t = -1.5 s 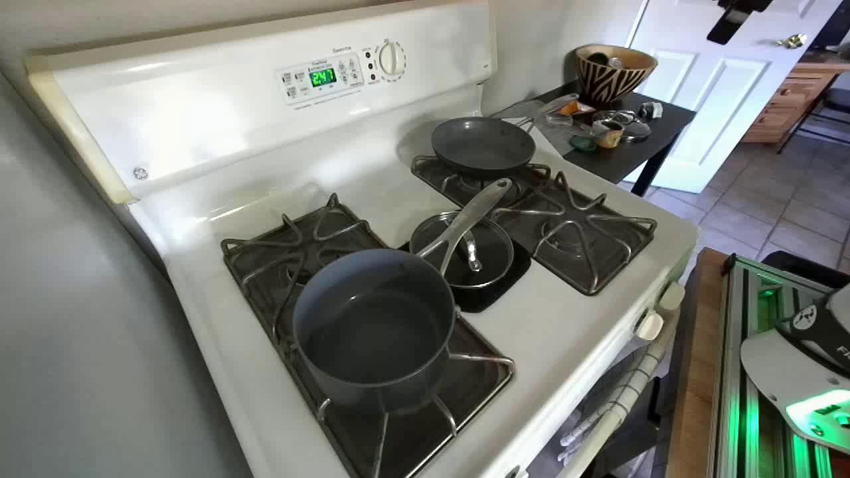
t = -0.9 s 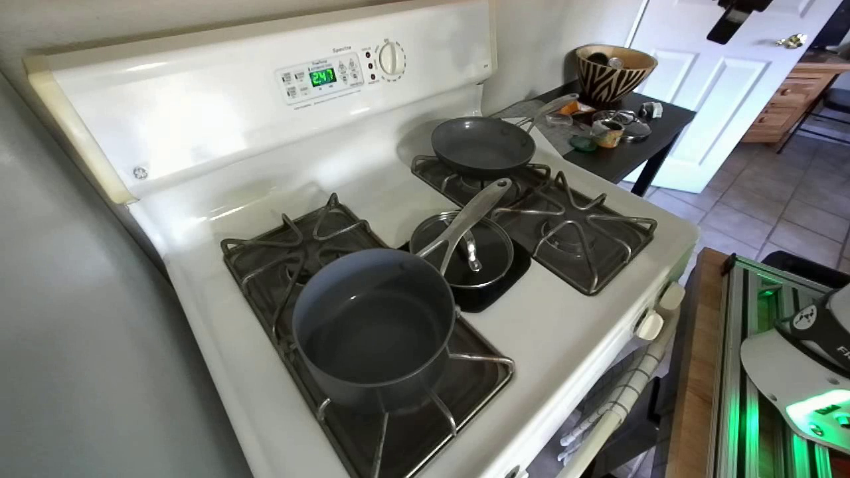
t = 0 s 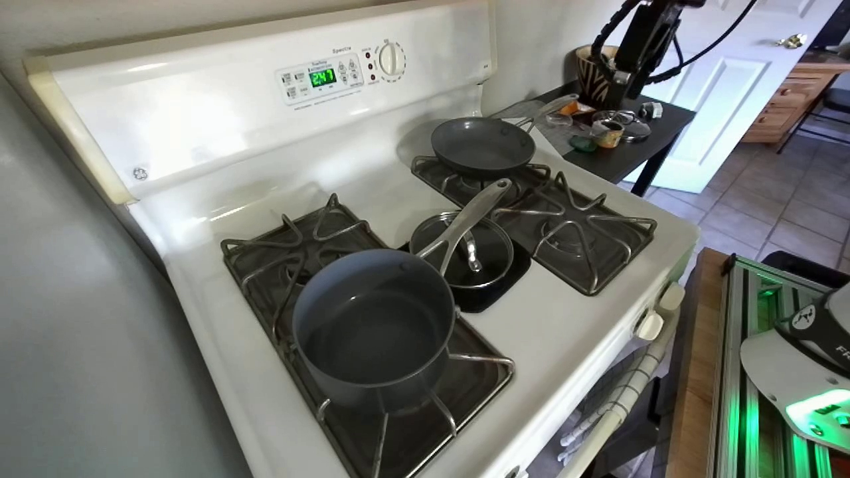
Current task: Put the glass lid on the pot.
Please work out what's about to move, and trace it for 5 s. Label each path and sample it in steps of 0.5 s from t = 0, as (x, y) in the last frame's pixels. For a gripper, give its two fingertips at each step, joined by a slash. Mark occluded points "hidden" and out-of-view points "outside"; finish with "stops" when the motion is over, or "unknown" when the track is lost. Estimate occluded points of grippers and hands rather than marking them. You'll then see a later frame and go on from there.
gripper: (627, 99)/(612, 105) (592, 151)/(571, 149) (560, 173)/(536, 166) (549, 177)/(520, 167) (515, 196)/(478, 181) (491, 211)/(447, 198) (478, 221)/(431, 213) (470, 232)/(436, 232) (467, 231)/(436, 233) (460, 234)/(449, 235) (458, 234)/(453, 234)

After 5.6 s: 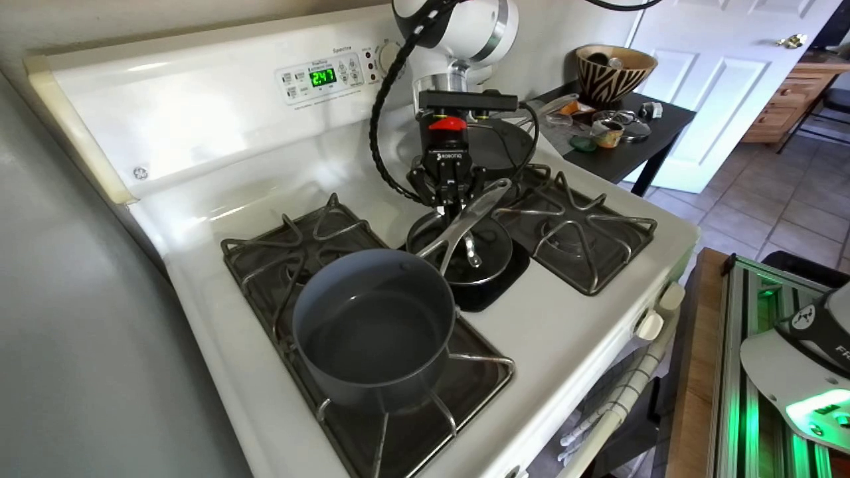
glass lid with metal handle: (460, 246) (446, 228) (424, 198) (398, 172) (365, 164) (351, 199) (351, 249) (353, 263) (355, 263) (362, 272) (374, 291)
gripper: (458, 231)/(453, 231) (447, 213)/(442, 213) (427, 182)/(422, 182) (401, 155)/(395, 154) (372, 143)/(366, 141) (355, 176)/(347, 175) (358, 229)/(351, 229) (359, 235)/(351, 235) (359, 232)/(351, 232) (366, 242)/(359, 243) (377, 260)/(369, 262)

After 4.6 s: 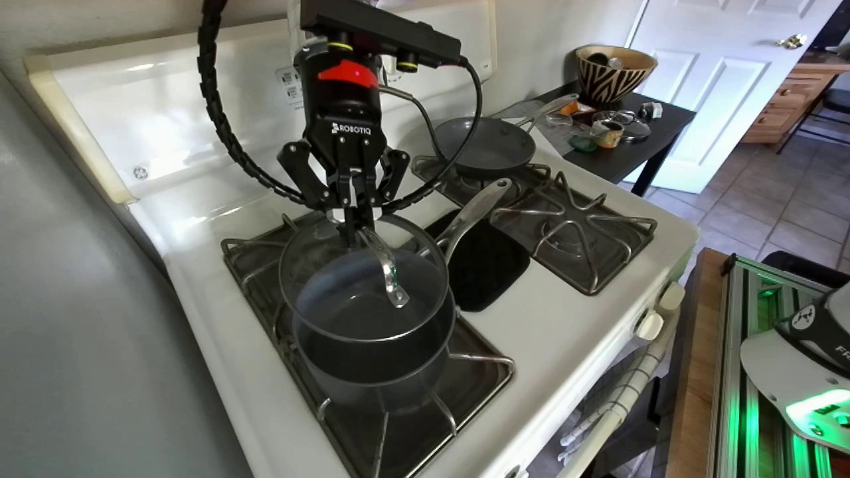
glass lid with metal handle: (364, 276) (376, 295) (376, 300) (375, 303) (375, 307) stops
gripper: (367, 247)/(359, 248) (378, 263)/(370, 265) (381, 275)/(374, 277) (378, 276)/(370, 278) (373, 276)/(365, 278) (372, 282)/(364, 284) (373, 282)/(366, 284) (379, 278)/(354, 284) (385, 233)/(310, 247) (383, 145)/(307, 160) (337, 95)/(245, 96)

